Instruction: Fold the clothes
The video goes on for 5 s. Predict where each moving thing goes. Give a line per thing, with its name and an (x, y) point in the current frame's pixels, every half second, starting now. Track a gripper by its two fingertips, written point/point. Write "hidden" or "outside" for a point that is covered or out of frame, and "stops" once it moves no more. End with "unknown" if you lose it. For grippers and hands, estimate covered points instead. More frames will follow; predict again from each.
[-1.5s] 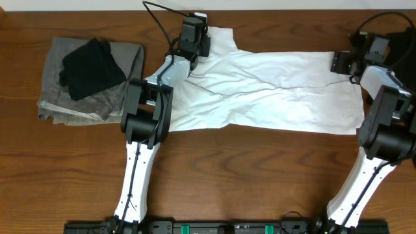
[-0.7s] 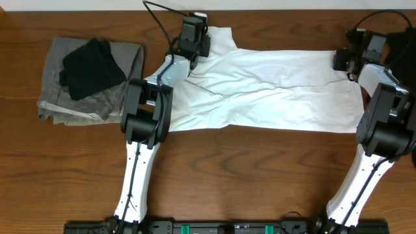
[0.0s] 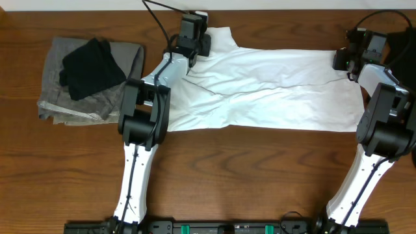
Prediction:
white t-shirt: (255, 85) (256, 89) (258, 94) (258, 99) (257, 105) (256, 109) (256, 110) (257, 110) (257, 110) (257, 115) (257, 116)
robot's left gripper: (200, 35)/(201, 35) (200, 23)/(201, 23) (193, 40)/(194, 40) (189, 71)/(189, 72) (186, 94)/(187, 94) (182, 111)/(187, 111) (181, 91)/(192, 92) (190, 95)/(196, 95) stops
robot's right gripper: (342, 56)/(342, 56) (345, 55)/(345, 55) (347, 64)/(347, 64) (343, 90)/(343, 90) (354, 106)/(354, 106) (348, 113)/(355, 115) (340, 89)/(354, 94) (314, 92)/(314, 92) (298, 97)/(298, 97) (292, 110)/(292, 110) (297, 106)/(297, 106)

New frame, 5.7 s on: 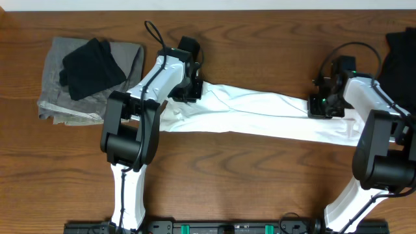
white t-shirt: (258, 116) (258, 106) (259, 100) stops
robot's left gripper: (187, 100)/(192, 100) (180, 93)/(183, 93) (180, 74)/(183, 74) (184, 77)/(187, 77) (186, 85)/(189, 85) (185, 86)/(189, 86) (186, 87)/(188, 87) (199, 78)/(200, 78) (210, 93)/(212, 93) stops
robot's right gripper: (313, 116)/(313, 116) (315, 99)/(315, 99) (314, 77)/(315, 77) (266, 72)/(267, 72) (235, 90)/(237, 89) (236, 99)/(237, 99) (238, 104)/(238, 104) (237, 102)/(239, 102) (238, 98)/(243, 98) (242, 98)/(247, 98) (247, 105)/(247, 105)

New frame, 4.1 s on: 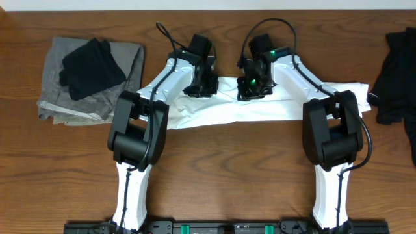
robot's right gripper: (238, 99)/(243, 99) (244, 99)/(247, 98) (247, 108)/(247, 108) (248, 107)/(248, 107) (255, 96)/(256, 96) (257, 99)/(257, 99) (255, 107)/(255, 107) (261, 110)/(261, 110) (268, 115)/(268, 115) (272, 107)/(272, 107) (273, 102)/(273, 102)

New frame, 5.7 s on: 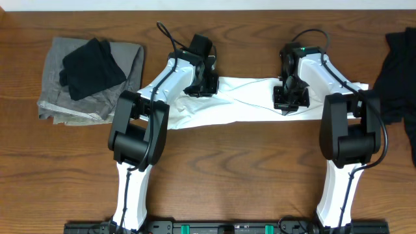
robot's right gripper: (284, 114)/(284, 114) (286, 119)/(286, 119) (298, 120)/(298, 120) (311, 120)/(311, 120) (321, 121)/(321, 121) (332, 122)/(332, 122) (345, 122)/(345, 122) (358, 102)/(363, 104) (372, 96)/(372, 96) (370, 105)/(370, 105) (401, 117)/(402, 117)

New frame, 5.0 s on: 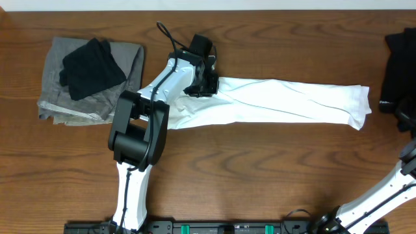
white t-shirt: (260, 102) (260, 102) (260, 102) (260, 102) (270, 100) (287, 97) (275, 97) (261, 96) stops
robot's left gripper: (210, 92)/(212, 92) (210, 92)/(212, 92) (210, 93)/(212, 93) (209, 93)/(211, 93) (209, 83)/(211, 83) (177, 48)/(179, 48) (157, 58)/(160, 58) (153, 63)/(155, 62) stops
robot's right gripper: (401, 117)/(402, 117) (385, 88)/(400, 96) (350, 90)/(369, 91) (355, 94)/(357, 94) (357, 91)/(357, 91) (386, 77)/(386, 77) (355, 63)/(355, 63) (293, 60)/(293, 60) (262, 72)/(262, 72) (247, 75)/(262, 75) (255, 92)/(260, 92)

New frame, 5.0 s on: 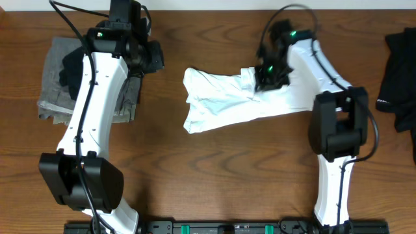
white t-shirt: (261, 97) (254, 97) (247, 98) (245, 98) (245, 98) (277, 94) (292, 90) (284, 91) (272, 93) (268, 94) (268, 94)
robot's left gripper: (153, 63)/(155, 62) (153, 63)/(155, 63) (153, 62)/(155, 62) (154, 66)/(156, 66) (154, 68)/(157, 67) (154, 67)/(157, 66) (154, 67)/(157, 66) (154, 67)/(157, 66) (154, 68)/(157, 67) (161, 59)/(163, 58) (215, 54)/(216, 54)
robot's right gripper: (255, 92)/(260, 92) (248, 101)/(256, 101) (298, 71)/(314, 73) (300, 89)/(311, 92) (301, 99)/(301, 99) (335, 91)/(335, 91) (352, 68)/(352, 68) (282, 70)/(282, 70) (256, 93)/(256, 92) (246, 90)/(257, 86) (283, 89)/(283, 89)

